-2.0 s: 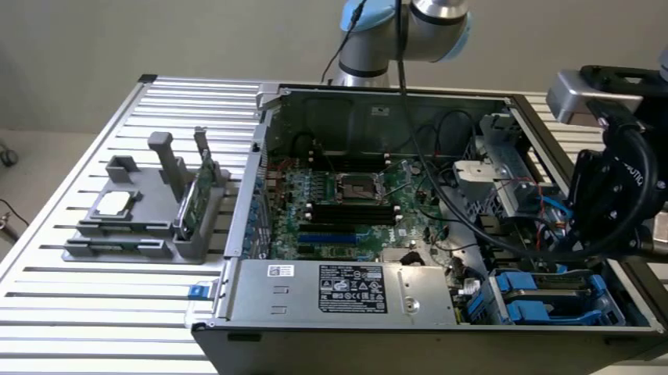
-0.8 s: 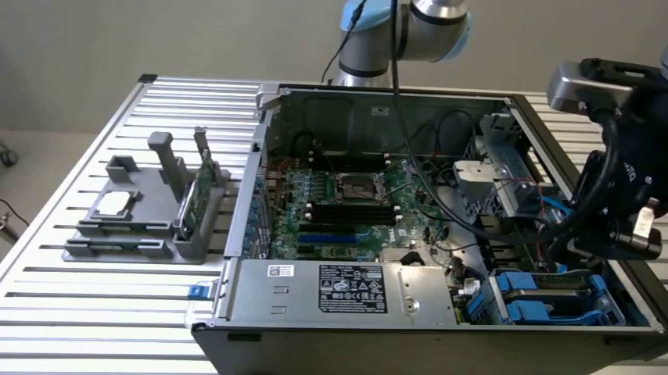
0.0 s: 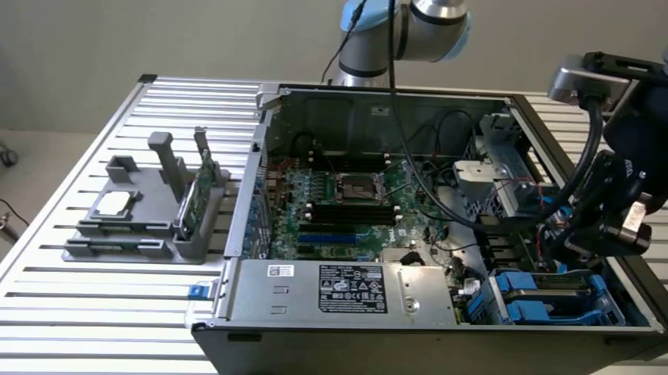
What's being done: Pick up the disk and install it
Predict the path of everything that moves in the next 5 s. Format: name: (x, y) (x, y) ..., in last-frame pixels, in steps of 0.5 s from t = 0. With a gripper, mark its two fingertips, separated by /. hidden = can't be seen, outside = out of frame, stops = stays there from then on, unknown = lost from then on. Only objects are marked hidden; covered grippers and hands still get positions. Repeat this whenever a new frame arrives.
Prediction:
gripper: (554, 262)/(554, 263) (553, 260)/(553, 261) (556, 256)/(556, 256) (559, 254)/(558, 254) (560, 252)/(560, 253) (560, 251)/(559, 251) (559, 248)/(558, 249) (558, 246)/(558, 246) (558, 244)/(558, 244) (560, 243)/(559, 243) (563, 242)/(563, 242)

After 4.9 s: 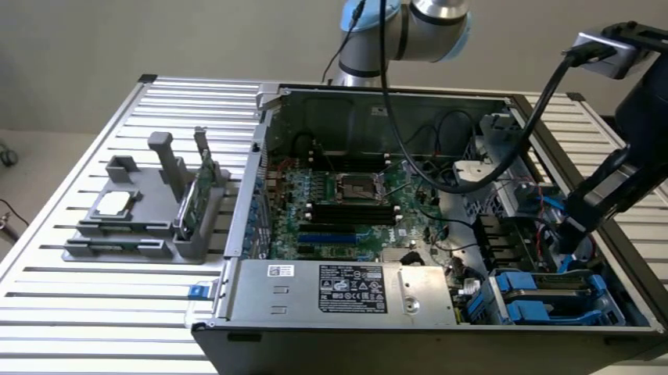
gripper: (562, 242)/(562, 242) (565, 241)/(565, 241) (569, 240)/(568, 240) (572, 238)/(571, 238) stops

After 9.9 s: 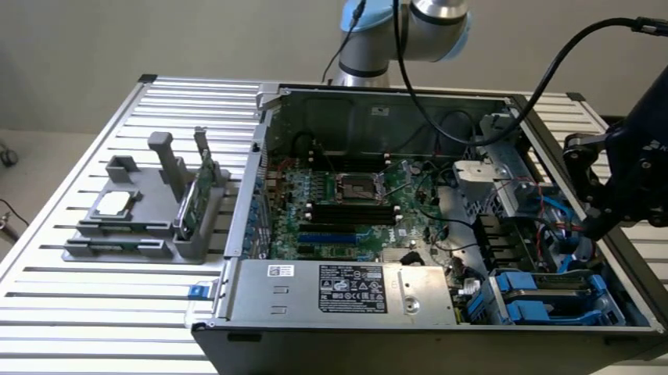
gripper: (583, 238)/(583, 237) (586, 238)/(585, 238) (584, 241)/(584, 241) (583, 244)/(582, 244) (582, 246)/(581, 245) (581, 247)/(581, 247) (580, 250)/(579, 249) (580, 251)/(579, 251) stops

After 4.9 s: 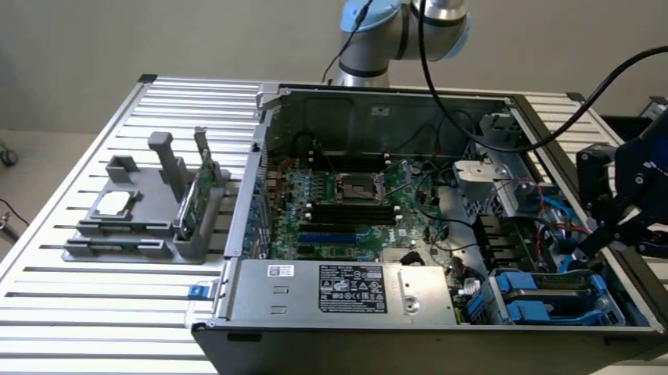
gripper: (583, 253)/(582, 253) (588, 257)/(587, 257) (594, 265)/(594, 264) (596, 270)/(595, 269) (603, 282)/(587, 265) (603, 286)/(581, 264) (599, 286)/(578, 264) (595, 285)/(575, 263) (592, 282)/(572, 260) (588, 280)/(569, 259) (585, 279)/(567, 257)

